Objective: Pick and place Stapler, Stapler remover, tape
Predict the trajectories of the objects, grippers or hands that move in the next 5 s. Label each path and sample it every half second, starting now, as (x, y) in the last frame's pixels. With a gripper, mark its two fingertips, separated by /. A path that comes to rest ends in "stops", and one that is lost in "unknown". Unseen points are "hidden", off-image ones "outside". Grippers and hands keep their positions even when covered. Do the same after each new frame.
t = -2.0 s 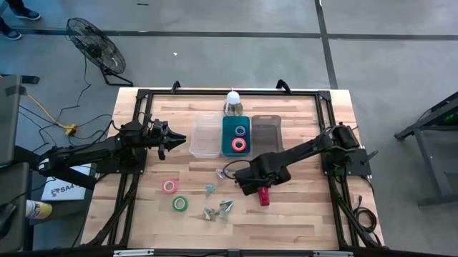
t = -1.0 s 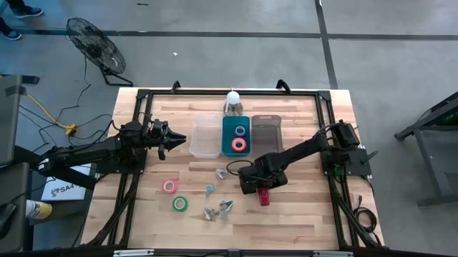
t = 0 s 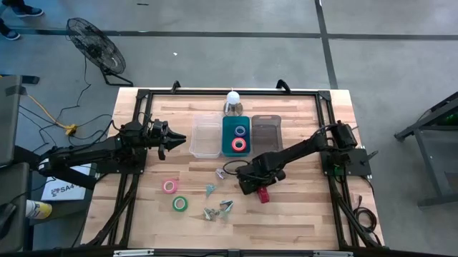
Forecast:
red stapler: (260, 183) (248, 181) (248, 166) (255, 153) (259, 140) (264, 136) (270, 134) (272, 136) (270, 136) stops
robot's right gripper: (255, 188)/(263, 185) (244, 187)/(252, 183) (248, 171)/(256, 167) (255, 157)/(263, 152) (258, 147)/(265, 142) (262, 141)/(269, 137) (271, 140)/(278, 136) (269, 142)/(276, 139) (263, 140)/(271, 140) stops

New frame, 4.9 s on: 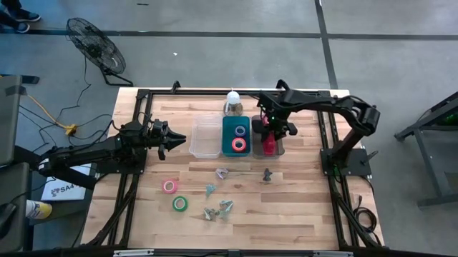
robot's right gripper: (262, 141)/(270, 142) (260, 140)/(268, 141) (261, 138)/(269, 138) (262, 137)/(269, 137) (260, 137)/(270, 137) (260, 134)/(269, 134) (262, 133)/(271, 133) (263, 136)/(272, 134) (268, 151)/(276, 146) (270, 165)/(278, 160) (264, 171)/(274, 170)

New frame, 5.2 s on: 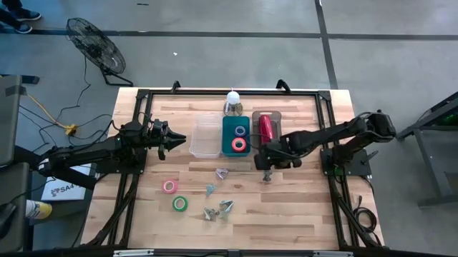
grey metal staple remover: (267, 175) (267, 175) (267, 175) (267, 176) (267, 176) (260, 173) (249, 168) (238, 162) stops
robot's right gripper: (264, 169)/(274, 168) (263, 173)/(273, 172) (262, 176)/(271, 175) (264, 177)/(270, 176) (265, 179)/(270, 178) (258, 180)/(262, 179) (241, 172)/(244, 171) (234, 160)/(234, 159) (241, 167)/(241, 161) (237, 171)/(237, 160) (240, 173)/(239, 163)

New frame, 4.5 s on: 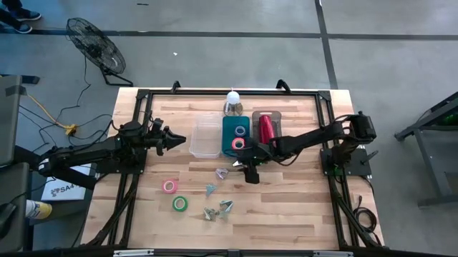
grey metal staple remover: (238, 163) (239, 164) (239, 164) (238, 164) (239, 163) (236, 154) (234, 146) (232, 139) (231, 133) (229, 127) (229, 126)
robot's left gripper: (186, 139)/(186, 141) (186, 139)/(186, 141) (186, 140)/(186, 141) (186, 140)/(186, 142) (186, 140)/(186, 142) (186, 140)/(186, 142) (187, 133)/(186, 134) (207, 121)/(207, 122) (221, 122)/(222, 122) (224, 122)/(226, 122) (225, 125)/(226, 125)
robot's right gripper: (237, 171)/(237, 160) (240, 173)/(239, 163) (242, 172)/(241, 163) (240, 170)/(239, 164) (240, 169)/(240, 167) (238, 169)/(238, 168) (236, 154)/(236, 152) (231, 140)/(231, 138) (229, 130)/(229, 128) stops

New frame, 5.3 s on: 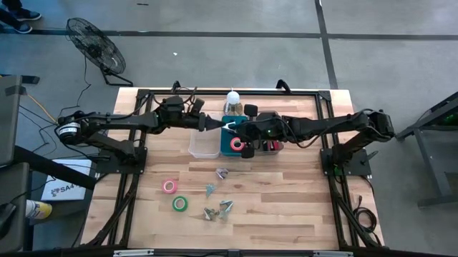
grey metal staple remover: (228, 126) (228, 127) (228, 127) (228, 126) (227, 125) (220, 121) (208, 125) (202, 128) (203, 132) (206, 137) (209, 140)
robot's left gripper: (225, 125)/(226, 125) (225, 126)/(226, 126) (225, 126)/(226, 126) (226, 125)/(226, 125) (225, 124)/(225, 124) (216, 119)/(216, 120) (204, 124)/(205, 124) (200, 127)/(201, 128) (200, 130)/(201, 130) stops
robot's right gripper: (228, 132)/(228, 129) (228, 132)/(228, 129) (228, 132)/(228, 128) (227, 136)/(228, 125) (228, 138)/(230, 124) (236, 130)/(239, 116) (246, 121)/(251, 108) (248, 121)/(253, 109) (249, 123)/(254, 110) (249, 123)/(254, 110) (247, 128)/(251, 116)

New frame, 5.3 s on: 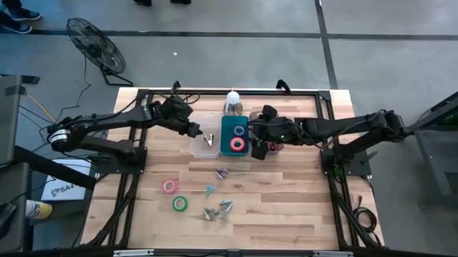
pink tape roll: (170, 186) (170, 186) (170, 186) (170, 186) (170, 186) (170, 186) (171, 186) (173, 184) (178, 178) (194, 155) (205, 136)
robot's left gripper: (200, 133)/(202, 134) (184, 152)/(187, 153) (172, 166)/(175, 169) (168, 173)/(170, 176) (163, 177)/(169, 184) (163, 180)/(169, 187) (166, 182)/(169, 186) (166, 183)/(167, 185) (174, 176)/(175, 178) (194, 146)/(195, 147) (211, 123)/(212, 125)
robot's right gripper: (242, 136)/(245, 124) (241, 137)/(245, 125) (241, 137)/(245, 125) (242, 137)/(245, 125) (242, 138)/(245, 126) (243, 138)/(245, 125) (243, 138)/(245, 125) (243, 138)/(245, 125) (243, 138)/(245, 126) (243, 138)/(245, 125) (235, 144)/(235, 130)

